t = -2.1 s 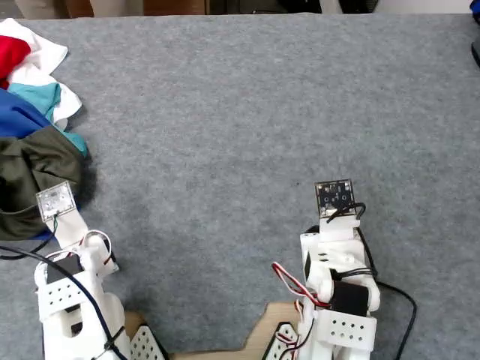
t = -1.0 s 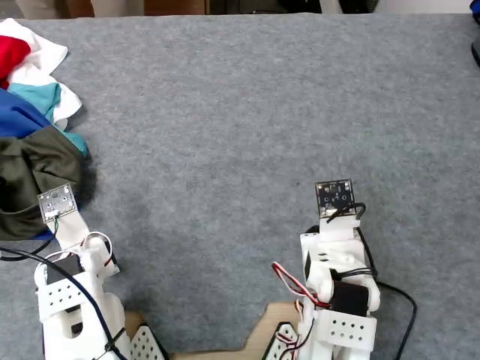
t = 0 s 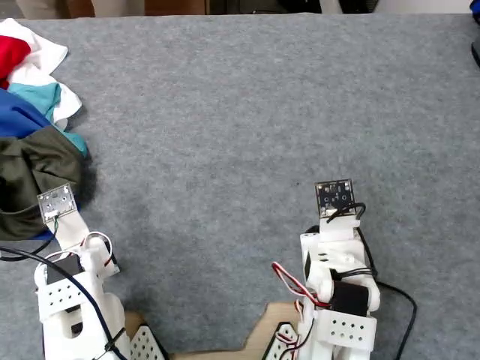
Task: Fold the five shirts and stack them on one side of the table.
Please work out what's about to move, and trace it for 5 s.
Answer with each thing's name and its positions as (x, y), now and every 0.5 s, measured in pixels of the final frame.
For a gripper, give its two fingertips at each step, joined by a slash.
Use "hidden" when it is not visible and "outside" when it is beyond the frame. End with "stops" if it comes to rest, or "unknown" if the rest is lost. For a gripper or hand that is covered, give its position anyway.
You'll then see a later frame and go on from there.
left gripper: (100, 266)/(106, 264) (97, 259)/(103, 257) (94, 252)/(100, 249) (91, 245)/(97, 242) (94, 235)/(100, 232) (97, 225)/(103, 222) (96, 225)/(102, 222) (95, 223)/(101, 220) (83, 221)/(89, 218) (70, 224)/(76, 222) (55, 227)/(61, 224)
right gripper: (319, 234)/(325, 233) (319, 236)/(325, 236) (318, 239)/(324, 238) (318, 241)/(324, 241) (329, 209)/(335, 209) (339, 177)/(345, 177) (348, 184)/(354, 184) (352, 179)/(358, 179) (349, 189)/(355, 189) (346, 190)/(352, 190) (315, 191)/(321, 190)

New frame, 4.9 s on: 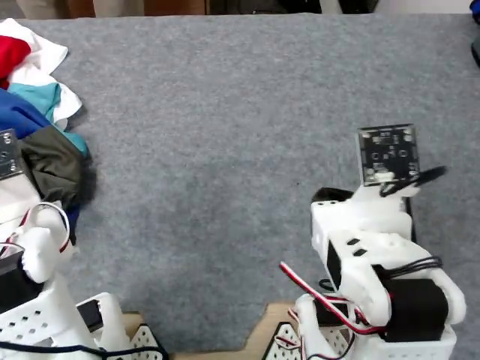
olive green printed shirt: (31, 180) (31, 180) (31, 180) (31, 180) (31, 180) (31, 180) (31, 179) (48, 167) (128, 185) (202, 217) (209, 228)
left gripper: (57, 227)/(63, 225) (48, 226)/(54, 222) (23, 221)/(32, 213) (1, 211)/(15, 197) (1, 202)/(16, 185) (1, 197)/(9, 188) (1, 196)/(6, 192) (51, 148)/(56, 145) (157, 139)/(162, 140) (266, 171)/(272, 176) (255, 158)/(265, 168)
right gripper: (323, 190)/(329, 189) (295, 193)/(301, 191) (270, 195)/(276, 193) (256, 194)/(262, 191) (253, 189)/(259, 186) (253, 189)/(259, 186) (251, 181)/(257, 178) (316, 164)/(322, 164) (393, 175)/(398, 178) (438, 192)/(443, 197) (432, 181)/(436, 186)

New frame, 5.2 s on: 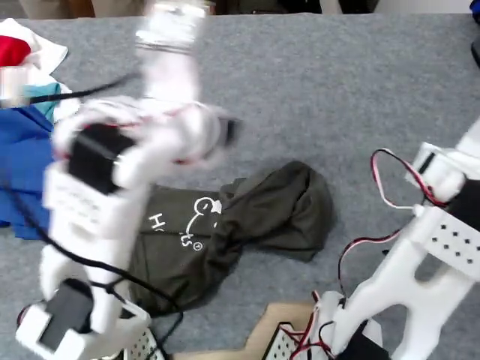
olive green printed shirt: (206, 229) (206, 229) (206, 229) (206, 229) (206, 229) (204, 228) (197, 223) (180, 204) (141, 199) (102, 194) (121, 169)
left gripper: (219, 132)/(231, 144) (100, 181)/(120, 184) (86, 192)/(111, 191) (86, 188)/(110, 187) (89, 187)/(111, 186) (99, 184)/(116, 182) (101, 164)/(106, 163) (114, 99)/(119, 99) (89, 97)/(95, 97) (65, 95)/(71, 95) (119, 64)/(126, 65)
right gripper: (420, 171)/(425, 175) (371, 165)/(377, 167) (360, 169)/(366, 170) (359, 172)/(365, 173) (359, 172)/(365, 173) (358, 171)/(364, 173) (347, 167)/(353, 168) (295, 154)/(301, 154) (315, 129)/(322, 131) (335, 105)/(342, 108) (378, 98)/(385, 104)

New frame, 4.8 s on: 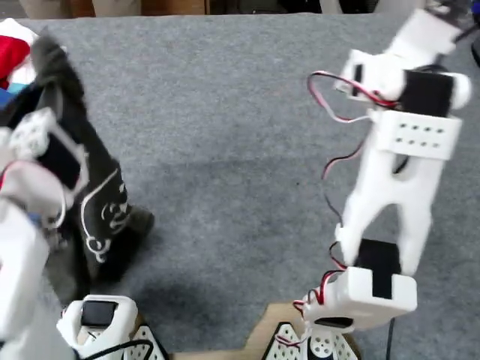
olive green printed shirt: (79, 191) (184, 135) (326, 112) (271, 128) (216, 144) (161, 160) (165, 162) (167, 164) (167, 162) (168, 158) (170, 152)
left gripper: (50, 94)/(57, 94) (222, 19)/(229, 22) (317, 15)/(323, 20) (229, 52)/(235, 54) (142, 89)/(147, 89) (54, 126)/(59, 124) (52, 132)/(57, 130) stops
right gripper: (347, 90)/(355, 94) (425, 111)/(431, 118) (433, 133)/(439, 140) (341, 154)/(352, 155) (249, 175)/(265, 170) (157, 195)/(177, 184) (150, 187)/(172, 178) (150, 182)/(163, 177) (155, 170)/(161, 167) (158, 142)/(164, 140) (163, 109)/(169, 107)

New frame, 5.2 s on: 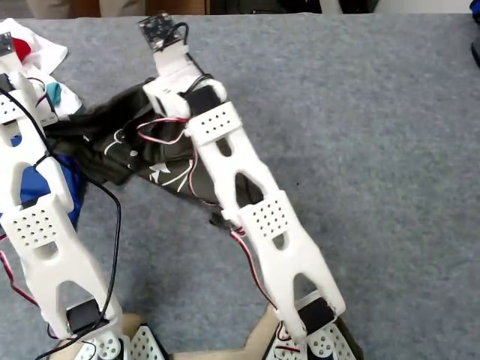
right gripper: (164, 96)/(170, 94) (169, 86)/(183, 82) (167, 107)/(189, 103) (146, 139)/(168, 140) (139, 150)/(153, 151) (135, 156)/(143, 158) (163, 146)/(170, 148) (204, 142)/(217, 142) (208, 149)/(227, 146) (208, 143)/(228, 141) (208, 138)/(228, 136)

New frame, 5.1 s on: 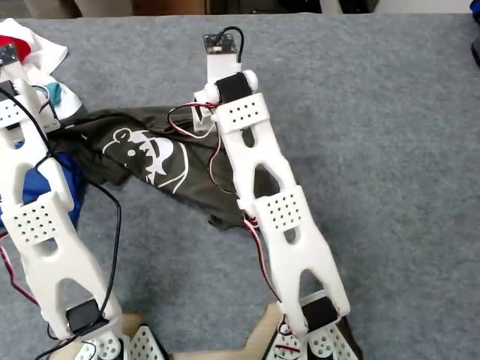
olive green printed shirt: (179, 156) (179, 156) (179, 156) (179, 156) (179, 156) (179, 156) (179, 156) (179, 155) (180, 141) (181, 108) (184, 86)
left gripper: (54, 139)/(59, 137) (54, 139)/(59, 137) (54, 139)/(59, 137) (54, 139)/(59, 137) (54, 139)/(59, 137) (54, 139)/(59, 137) (54, 139)/(59, 137) (52, 135)/(57, 133) (39, 111)/(45, 109) (19, 63)/(24, 60) (9, 34)/(15, 31)
right gripper: (208, 137)/(228, 135) (208, 140)/(228, 138) (212, 141)/(232, 139) (215, 141)/(234, 140) (215, 143)/(233, 142) (218, 146)/(229, 145) (221, 146)/(227, 146) (221, 135)/(227, 135) (228, 86)/(234, 86) (277, 26)/(284, 26) (330, 11)/(338, 11)

